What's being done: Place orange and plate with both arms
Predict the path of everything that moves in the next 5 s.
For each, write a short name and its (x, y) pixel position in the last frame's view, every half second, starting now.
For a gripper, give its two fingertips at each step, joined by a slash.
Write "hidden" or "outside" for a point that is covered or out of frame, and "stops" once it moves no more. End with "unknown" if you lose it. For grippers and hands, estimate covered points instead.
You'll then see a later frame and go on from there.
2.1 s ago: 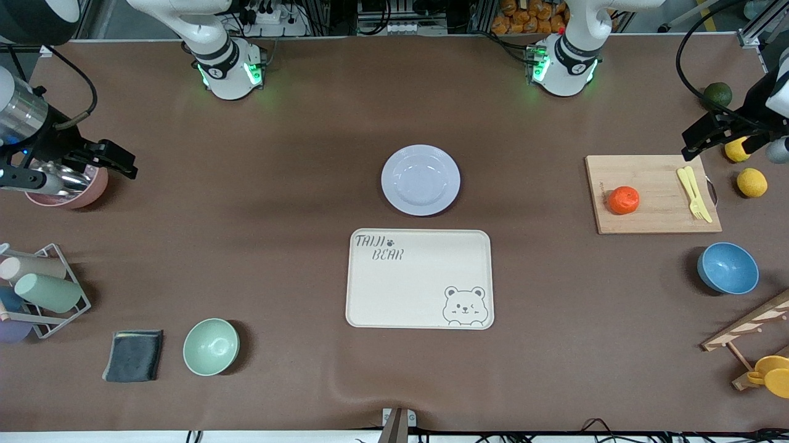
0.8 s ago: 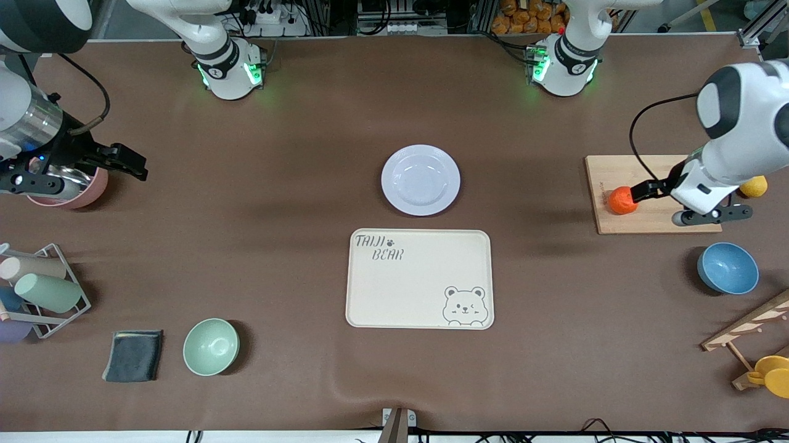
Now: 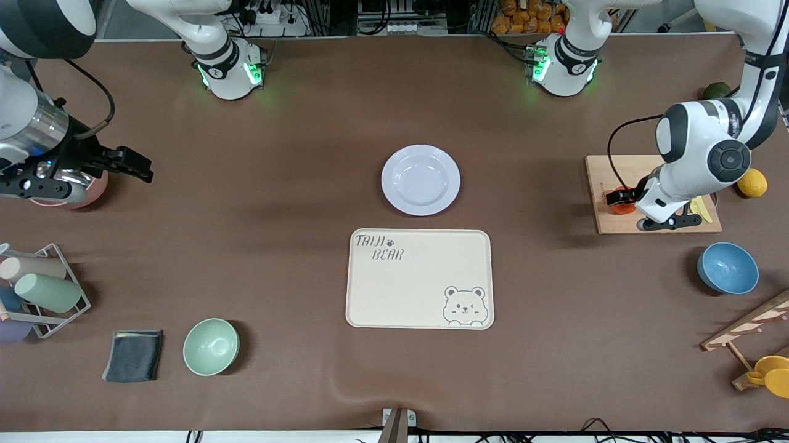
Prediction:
orange: (624, 199) (624, 199) (624, 199) (622, 204) (603, 213) (540, 208) (485, 195) (432, 182) (425, 182) stops
robot's left gripper: (612, 203)/(646, 199) (611, 206)/(643, 201) (611, 206)/(641, 201) (613, 208)/(636, 205) (595, 221)/(619, 219) (528, 216)/(550, 210) (461, 199)/(483, 190) (423, 189)/(441, 176) (418, 191)/(435, 178) (407, 196)/(430, 178) (422, 216)/(447, 195)
robot's right gripper: (103, 174)/(149, 178) (114, 178)/(158, 181) (141, 179)/(181, 182) (174, 180)/(207, 182) (205, 184)/(231, 189) (238, 185)/(258, 191) (268, 186)/(283, 192) (287, 189)/(299, 194) (304, 190)/(313, 192) (326, 191)/(333, 188) (342, 190)/(351, 185)

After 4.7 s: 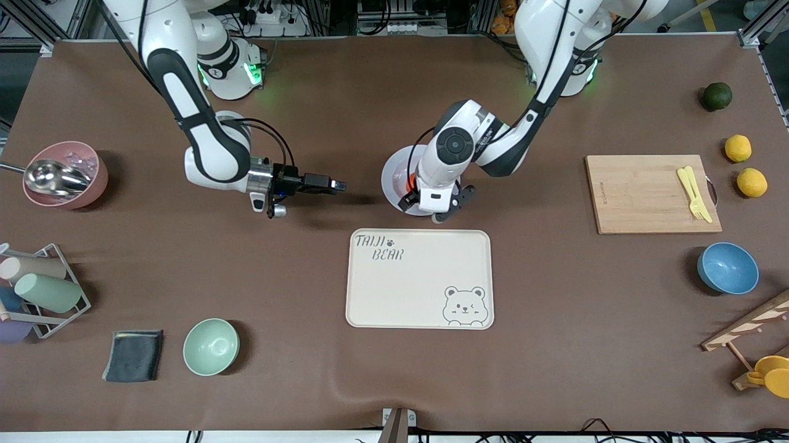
orange: (419, 185) (419, 185) (419, 185) (419, 185) (419, 185) (419, 185) (419, 188) (420, 193) (427, 198) (421, 223) (415, 244)
white round plate: (420, 180) (420, 180) (420, 180) (420, 180) (420, 180) (420, 180) (421, 181) (423, 183) (430, 187) (427, 212) (422, 234)
robot's left gripper: (407, 203)/(430, 184) (442, 221)/(469, 199) (522, 243)/(557, 226) (606, 238)/(649, 230) (636, 213)/(683, 207) (657, 198)/(706, 191) (653, 186)/(703, 180) (661, 179)/(712, 173) (660, 171)/(711, 165) stops
robot's right gripper: (336, 191)/(345, 187) (346, 193)/(355, 187) (361, 190)/(370, 185) (375, 187)/(384, 183) (381, 185)/(390, 181) (388, 182)/(396, 178) (393, 181)/(395, 180) (395, 183)/(397, 182) (402, 186)/(404, 185) (397, 205)/(398, 205) (386, 231)/(387, 231)

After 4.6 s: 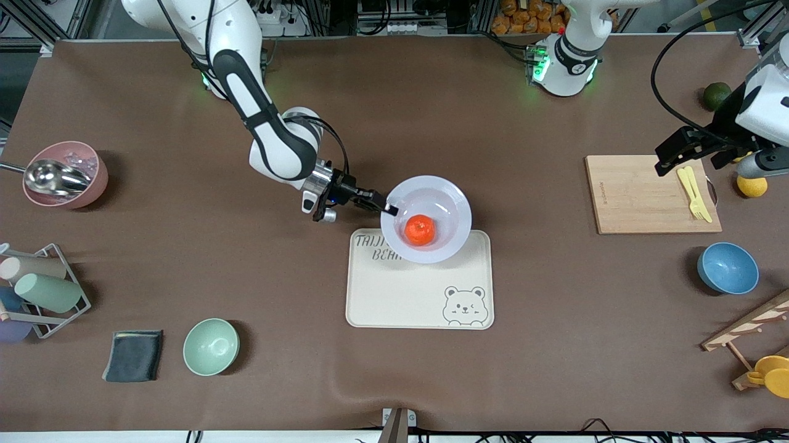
orange: (419, 230) (414, 249) (409, 267) (408, 281) stops
white round plate: (425, 219) (421, 238) (416, 257) (415, 271) stops
robot's left gripper: (660, 172)/(711, 165) (663, 173)/(714, 165) (663, 174)/(714, 166) (663, 175)/(714, 167) (661, 176)/(712, 169) (659, 176)/(710, 170) (658, 176)/(709, 169) (662, 174)/(713, 167) (670, 175)/(721, 167) (682, 175)/(733, 166) (681, 175)/(733, 166)
robot's right gripper: (397, 211)/(398, 211) (383, 237)/(384, 237) (383, 256)/(384, 256) (387, 261)/(389, 261) (392, 261)/(394, 261) (385, 263)/(393, 264) (382, 261)/(391, 264) (379, 262)/(389, 266) (366, 256)/(380, 263) (333, 244)/(354, 254) (279, 227)/(304, 236)

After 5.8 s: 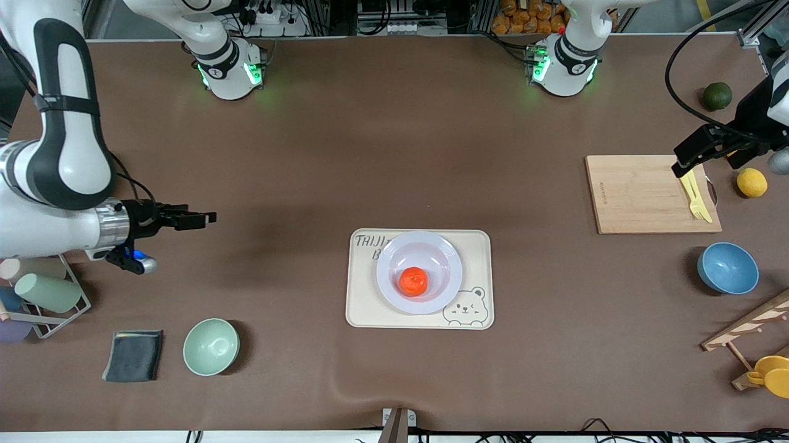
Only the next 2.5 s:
robot's right gripper: (189, 208)/(215, 216) (149, 195)/(181, 200) (124, 168)/(159, 170) (74, 152)/(119, 155) (65, 160)/(112, 163) (68, 162)/(116, 165)

